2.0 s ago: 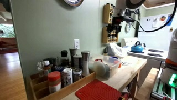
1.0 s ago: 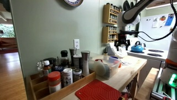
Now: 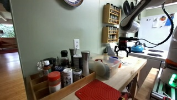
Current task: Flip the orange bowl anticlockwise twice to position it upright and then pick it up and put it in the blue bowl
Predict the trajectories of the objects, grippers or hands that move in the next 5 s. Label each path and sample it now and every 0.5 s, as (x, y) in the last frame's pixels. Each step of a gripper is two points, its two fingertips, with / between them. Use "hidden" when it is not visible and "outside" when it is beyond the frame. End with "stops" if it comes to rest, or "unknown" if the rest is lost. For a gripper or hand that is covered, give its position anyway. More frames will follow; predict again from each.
orange bowl: (118, 64) (118, 64) (118, 64) (118, 64) (118, 65) (118, 65) (119, 65) (119, 65) (122, 63) (122, 62) (122, 61)
gripper: (127, 57)/(118, 57) (124, 60)/(115, 59) (123, 63)/(114, 61) (123, 65)/(114, 62) (123, 66)/(114, 62) (123, 66)/(114, 63) (121, 67)/(115, 64) (122, 66)/(115, 64) (126, 64)/(118, 63) (126, 61)/(119, 61) (126, 61)/(119, 61)

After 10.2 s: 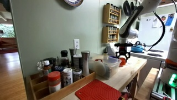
gripper: (126, 62)/(119, 62) (127, 60)/(120, 60) (128, 59)/(121, 59) (127, 60)/(120, 61) (126, 60)/(120, 61) (126, 61)/(119, 61) (126, 61)/(118, 61) (125, 59)/(117, 59) (129, 57)/(120, 58) (132, 57)/(124, 57) (132, 59)/(124, 59)

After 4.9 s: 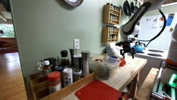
orange bowl: (122, 62) (122, 62) (121, 63) (121, 63) (121, 63) (120, 64) (119, 59) (114, 54) (114, 54) (113, 57) (113, 59)
gripper: (133, 58)/(125, 59) (132, 59)/(123, 60) (130, 62)/(124, 62) (127, 63)/(125, 63) (129, 64)/(123, 63) (125, 64)/(124, 64) (123, 61)/(123, 61) (117, 56)/(117, 55) (117, 55)/(117, 55) (116, 58)/(116, 58) (118, 58)/(113, 57)

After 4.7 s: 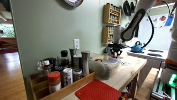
orange bowl: (113, 59) (113, 59) (112, 59) (112, 59) (112, 58) (110, 58) (104, 56) (99, 55) (94, 55) (92, 57) (92, 59)
blue bowl: (113, 60) (113, 60) (112, 60) (112, 60) (111, 59) (109, 58) (104, 57) (98, 56) (93, 56) (91, 59) (92, 61)
gripper: (117, 58)/(114, 57) (118, 58)/(113, 57) (117, 60)/(115, 59) (119, 60)/(113, 59) (116, 61)/(115, 61) (116, 57)/(116, 57) (112, 50)/(111, 50) (103, 50)/(102, 50) (97, 56)/(97, 56) (96, 58)/(95, 58) (96, 60)/(94, 60)

